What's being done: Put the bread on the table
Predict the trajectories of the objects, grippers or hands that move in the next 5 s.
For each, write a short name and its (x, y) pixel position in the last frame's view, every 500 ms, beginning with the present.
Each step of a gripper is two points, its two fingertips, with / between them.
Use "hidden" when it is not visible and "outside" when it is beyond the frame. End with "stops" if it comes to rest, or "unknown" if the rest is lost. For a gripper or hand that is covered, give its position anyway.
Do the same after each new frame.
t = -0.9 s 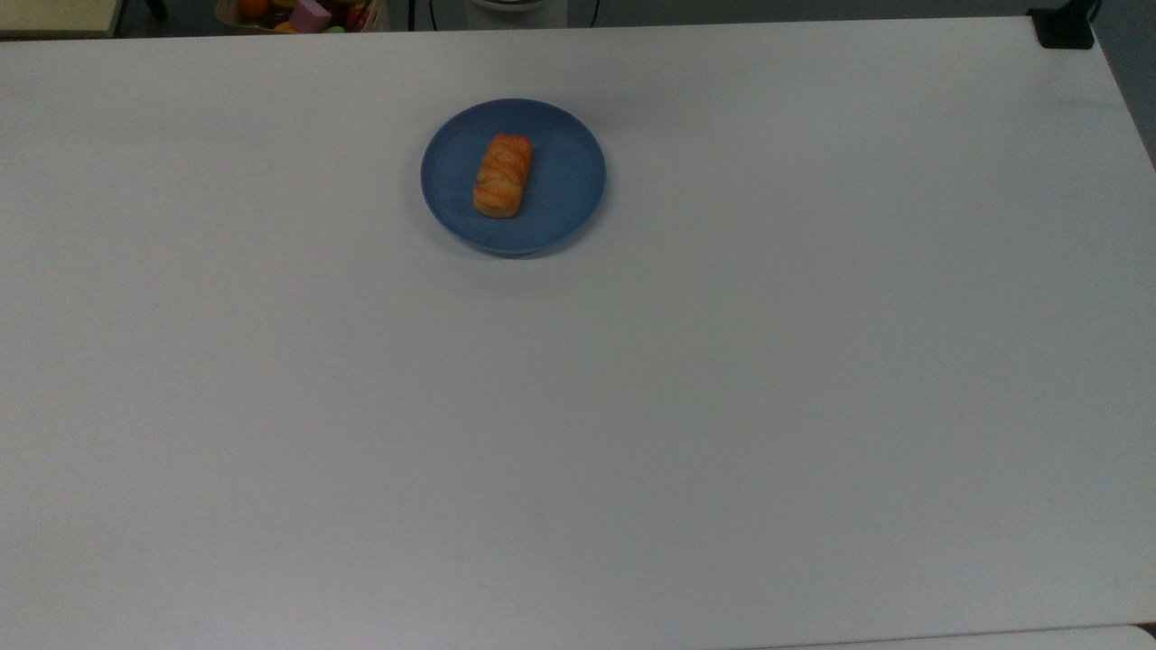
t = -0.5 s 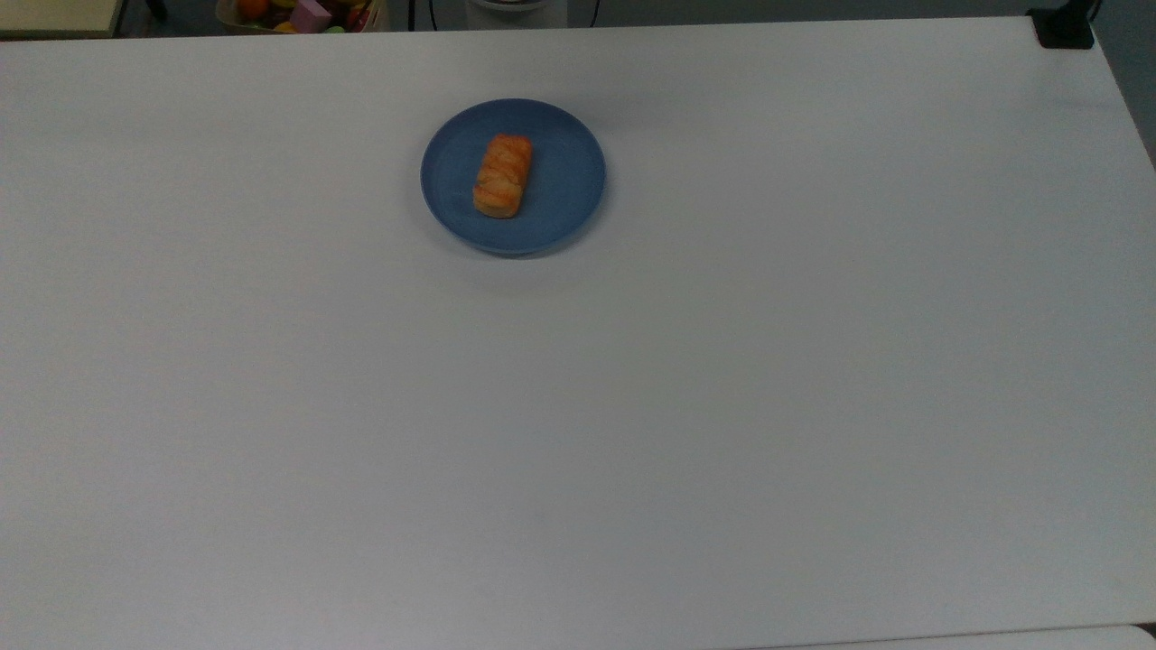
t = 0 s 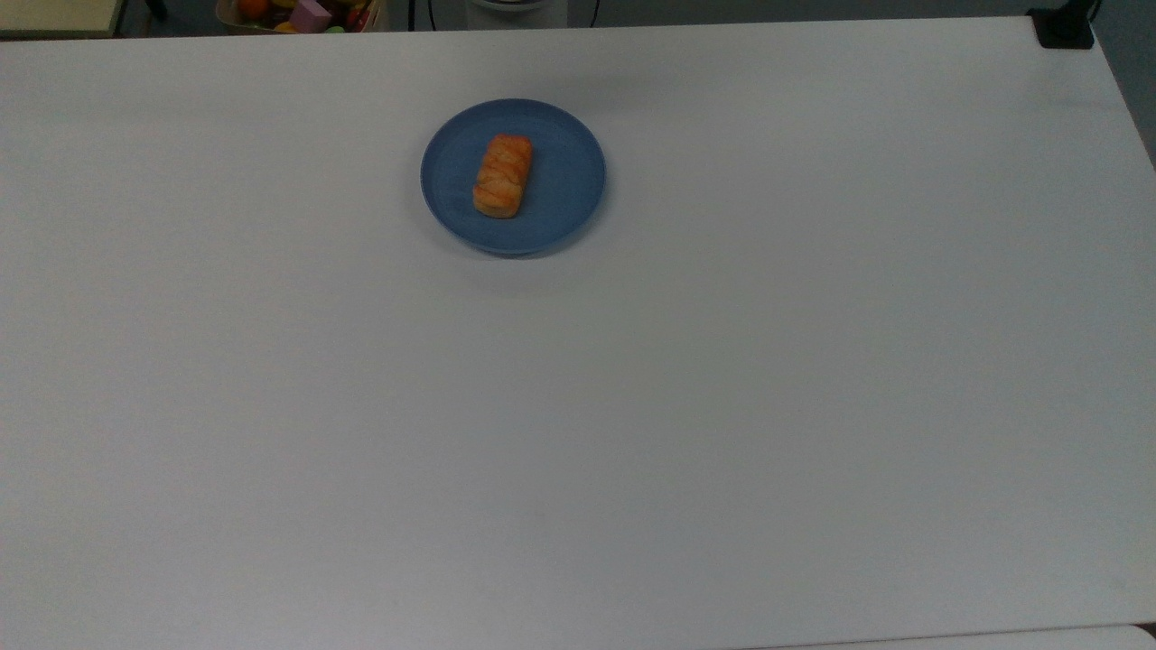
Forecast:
golden bread roll: (504, 175) (504, 175) (504, 175) (504, 175) (504, 175) (499, 176) (495, 175) (485, 144) (463, 66) (461, 90) (481, 195)
gripper: outside outside (426, 40)/(515, 48) (449, 111)/(527, 127) (464, 161)/(534, 174) (472, 179)/(532, 193) (487, 187)/(517, 194) (474, 146)/(507, 153) (440, 46)/(480, 53) (435, 80)/(479, 83) (462, 186)/(507, 185)

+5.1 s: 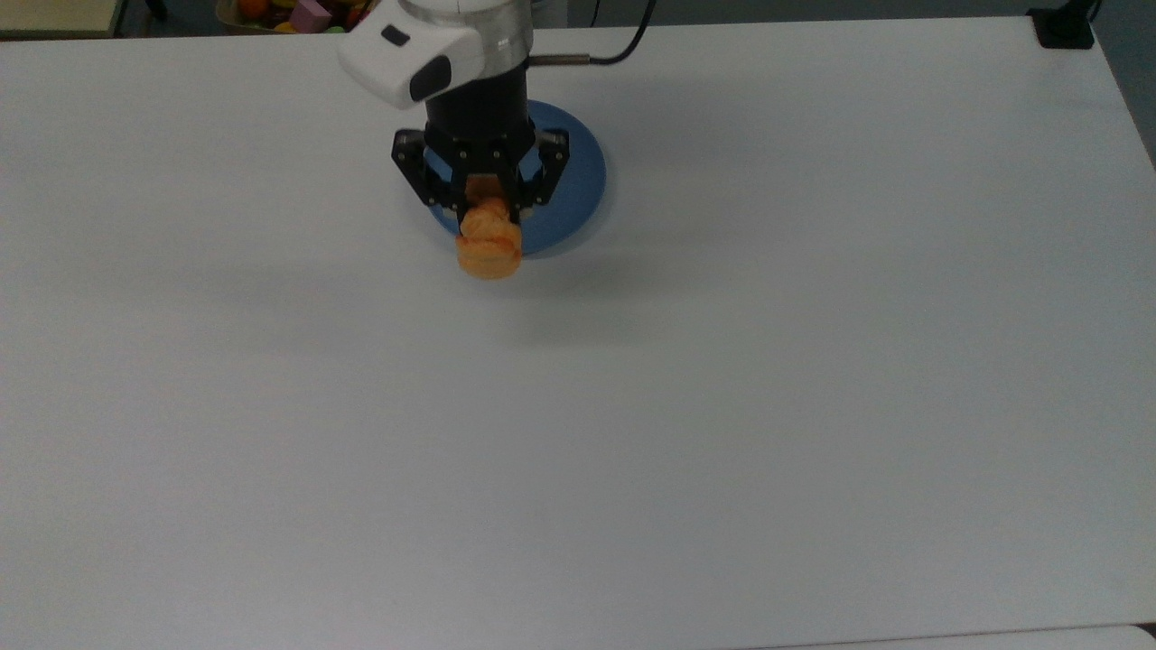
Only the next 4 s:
golden bread roll: (488, 227) (502, 364) (516, 436) (533, 447) stops
gripper: (464, 230)/(509, 229) (479, 369)/(523, 368) (497, 445)/(538, 444) (505, 454)/(565, 452) (493, 451)/(577, 447) (474, 406)/(569, 402) (417, 185)/(517, 185) (390, 41)/(489, 44) outside/(475, 2)

